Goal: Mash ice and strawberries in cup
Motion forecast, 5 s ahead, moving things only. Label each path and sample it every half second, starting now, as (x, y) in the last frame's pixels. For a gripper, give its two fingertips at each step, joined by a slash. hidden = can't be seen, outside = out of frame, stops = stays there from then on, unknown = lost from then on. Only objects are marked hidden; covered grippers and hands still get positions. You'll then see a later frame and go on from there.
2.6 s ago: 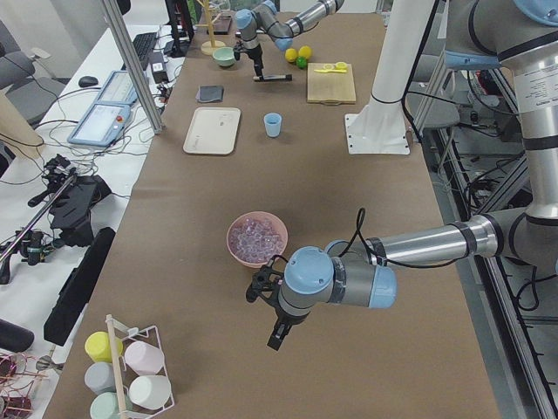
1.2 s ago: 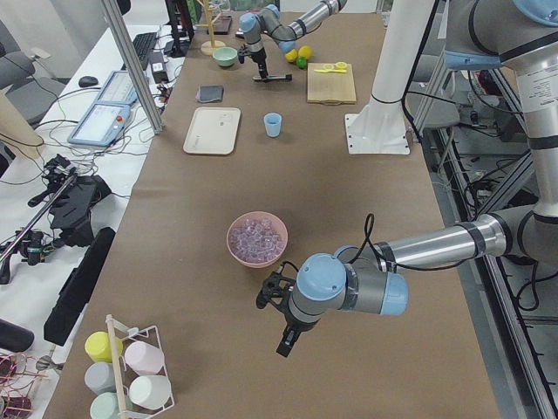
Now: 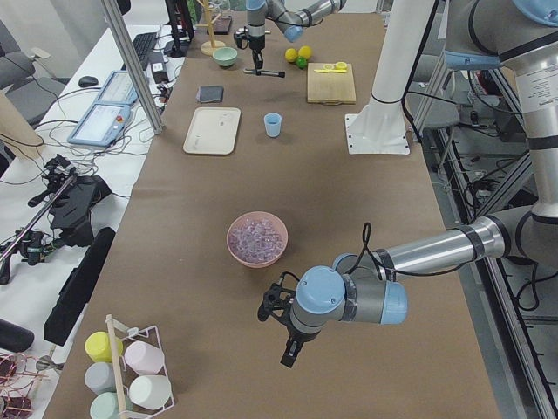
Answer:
steel muddler with black tip: (264, 72) (266, 74) (268, 82) (268, 87) (268, 89) (268, 92) (268, 90) (269, 88) (269, 89) (269, 94) (269, 99)
robot's right gripper: (258, 77)/(257, 74) (261, 75)/(258, 74) (264, 81)/(260, 80) (268, 93)/(263, 91) (270, 85)/(264, 83) (266, 89)/(261, 87) (267, 100)/(262, 98) (268, 94)/(262, 92) (268, 90)/(263, 88) (267, 102)/(262, 100) (267, 97)/(262, 96)

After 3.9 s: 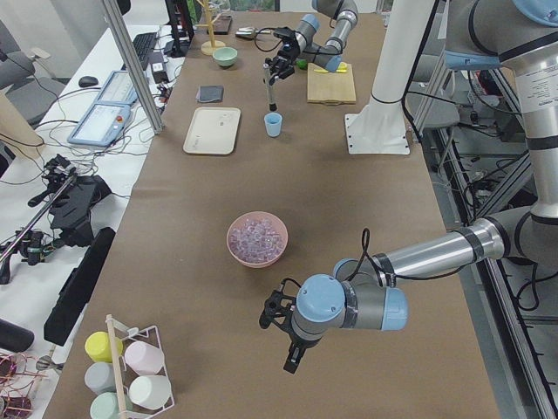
steel muddler with black tip: (269, 87) (269, 93) (269, 98) (269, 95) (271, 84) (275, 74) (276, 70) (277, 68) (276, 68) stops
robot's right gripper: (268, 86)/(263, 84) (267, 100)/(262, 99) (267, 100)/(262, 98) (266, 92)/(262, 91) (264, 84)/(263, 82) (268, 76)/(268, 74) (268, 75)/(268, 72) (272, 72)/(272, 69) (269, 73)/(269, 70) stops

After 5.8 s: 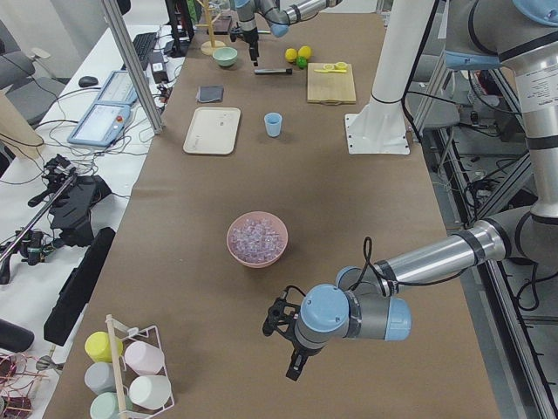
robot's left gripper: (293, 370)/(306, 337) (277, 346)/(285, 313) (262, 303)/(265, 272) (261, 299)/(265, 268) (261, 300)/(265, 269) (262, 301)/(266, 270) (262, 300)/(266, 269) (260, 300)/(265, 270) (260, 300)/(265, 269) (260, 301)/(265, 270) (262, 306)/(268, 275)
robot's right gripper: (257, 68)/(258, 59) (249, 48)/(250, 41) (259, 32)/(260, 24) (273, 19)/(275, 9) (285, 6)/outside stops

